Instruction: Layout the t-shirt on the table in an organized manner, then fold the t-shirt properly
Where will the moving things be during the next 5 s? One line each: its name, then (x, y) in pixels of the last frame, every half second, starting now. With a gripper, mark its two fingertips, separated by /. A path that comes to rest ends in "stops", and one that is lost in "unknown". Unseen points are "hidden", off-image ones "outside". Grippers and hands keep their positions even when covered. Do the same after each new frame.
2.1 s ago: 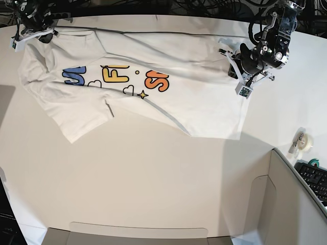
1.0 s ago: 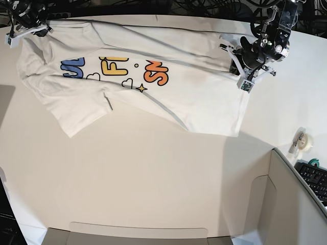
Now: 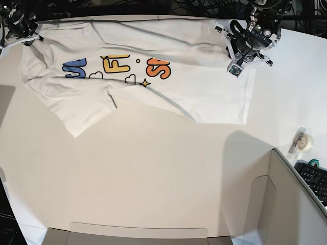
robot's left gripper: (234, 44)/(232, 42) (243, 56)/(242, 55) (266, 113)/(263, 112) (255, 104)/(244, 101) (253, 104)/(242, 101) (254, 104)/(242, 101) (258, 106)/(247, 105) (268, 112)/(262, 117) (244, 114)/(236, 116) (236, 114)/(235, 114) (236, 117)/(235, 117)
robot's right gripper: (36, 39)/(36, 39) (32, 50)/(32, 50) (6, 96)/(6, 96) (50, 134)/(44, 131) (50, 115)/(43, 114) (76, 122)/(69, 120) (80, 118)/(80, 118) (81, 118)/(81, 118) (81, 118)/(81, 118) (81, 118)/(81, 118) (76, 116)/(76, 116)

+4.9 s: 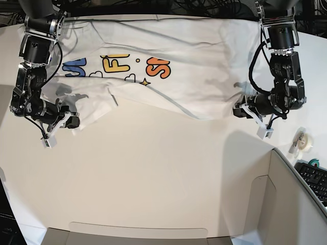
white printed t-shirt: (139, 66) (140, 65) (139, 65) (135, 66) (132, 55) (137, 48) (139, 47) stops
robot's left gripper: (234, 113)/(234, 113) (234, 117)/(233, 116) (236, 111)/(236, 111) (254, 113)/(253, 112) (251, 89)/(251, 89) (250, 74)/(249, 74) (260, 66)/(249, 62) (271, 65)/(261, 64) (272, 58)/(265, 61) (259, 57)/(252, 59) (256, 58)/(252, 63)
robot's right gripper: (78, 118)/(78, 118) (58, 111)/(58, 111) (33, 106)/(32, 106) (6, 95)/(6, 95) (7, 78)/(7, 78) (21, 49)/(21, 49) (29, 50)/(19, 49) (14, 60)/(4, 57) (17, 74)/(7, 71) (17, 77)/(7, 73) (17, 77)/(7, 73)

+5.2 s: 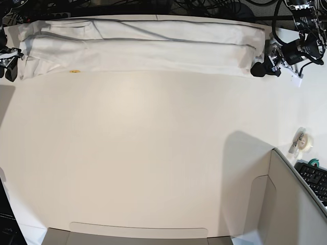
white printed t-shirt: (141, 47) (141, 47) (141, 47) (140, 47) (140, 46) (138, 46) (126, 47) (110, 47) (101, 47) (98, 47) (96, 45)
robot's left gripper: (256, 57)/(251, 64) (255, 58)/(250, 65) (252, 60)/(249, 67) (250, 57)/(246, 63) (243, 52)/(237, 56) (244, 50)/(238, 52) (220, 57)/(219, 57) (159, 45)/(158, 44) (137, 55)/(137, 54) (121, 44)/(121, 43) (112, 43)/(111, 42)
robot's right gripper: (17, 76)/(7, 73) (17, 78)/(7, 75) (19, 77)/(9, 73) (19, 77)/(10, 73) (19, 77)/(9, 74) (18, 77)/(9, 74) (19, 77)/(9, 74) (6, 80)/outside outside outside outside

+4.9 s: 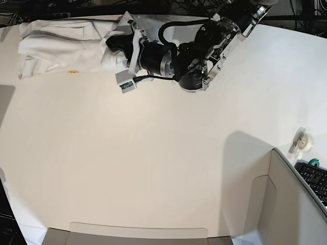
white printed t-shirt: (96, 45) (96, 45) (95, 45) (95, 45) (95, 45) (95, 45) (95, 45) (94, 46) (91, 51) (110, 57) (130, 54)
robot's left gripper: (112, 41)/(111, 40) (111, 44)/(110, 42) (106, 56)/(98, 42) (139, 81)/(131, 72) (149, 77)/(141, 68) (149, 77)/(141, 69) (148, 77)/(140, 68) (175, 62)/(171, 59) (204, 46)/(204, 46) (187, 53)/(186, 53) (181, 63)/(181, 63)
robot's right gripper: outside outside outside outside (18, 61)/(8, 56) (39, 59)/(30, 54) (37, 54)/(30, 51) (33, 56)/(33, 55) (30, 74)/(29, 74) (83, 82)/(82, 82) (127, 69)/(127, 69)

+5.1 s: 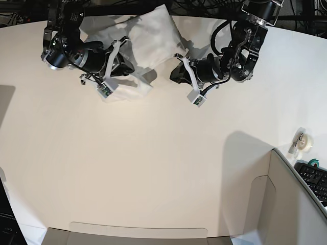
white printed t-shirt: (134, 53) (143, 48) (137, 50) (132, 51) stops
robot's left gripper: (180, 64)/(180, 64) (180, 69)/(180, 69) (181, 74)/(181, 74) (181, 74)/(181, 74) (179, 85)/(179, 85) (180, 85)/(180, 85) (186, 86)/(186, 86) (185, 87)/(185, 87) (191, 91)/(190, 91) (226, 98)/(226, 98) (185, 41)/(185, 41)
robot's right gripper: (133, 65)/(132, 66) (141, 49)/(141, 50) (138, 43)/(131, 55) (134, 55)/(125, 68) (123, 90)/(113, 102) (88, 97)/(88, 97) (149, 63)/(148, 64) (108, 85)/(108, 86) (140, 54)/(140, 54) (99, 121)/(98, 121) (117, 106)/(117, 106)

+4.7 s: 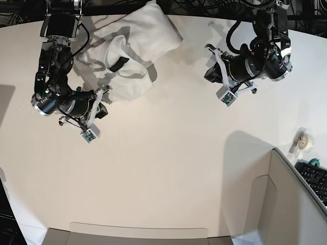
white printed t-shirt: (130, 52) (130, 52) (126, 48) (124, 48) (121, 52) (116, 70) (131, 76) (138, 75) (139, 75) (133, 74) (127, 75)
robot's left gripper: (209, 75)/(209, 75) (173, 18)/(173, 17) (172, 14)/(172, 14) (172, 26)/(172, 26) (169, 27)/(169, 27) (156, 70)/(156, 70) (165, 124)/(165, 124) (208, 94)/(208, 94) (182, 63)/(182, 63) (161, 78)/(161, 78) (136, 86)/(136, 86)
robot's right gripper: (105, 109)/(104, 110) (113, 104)/(113, 104) (106, 90)/(106, 90) (104, 88)/(104, 88) (89, 91)/(89, 92) (73, 81)/(73, 81) (99, 71)/(99, 71) (90, 92)/(90, 92) (86, 95)/(86, 95) (90, 66)/(90, 67) (101, 57)/(101, 57)

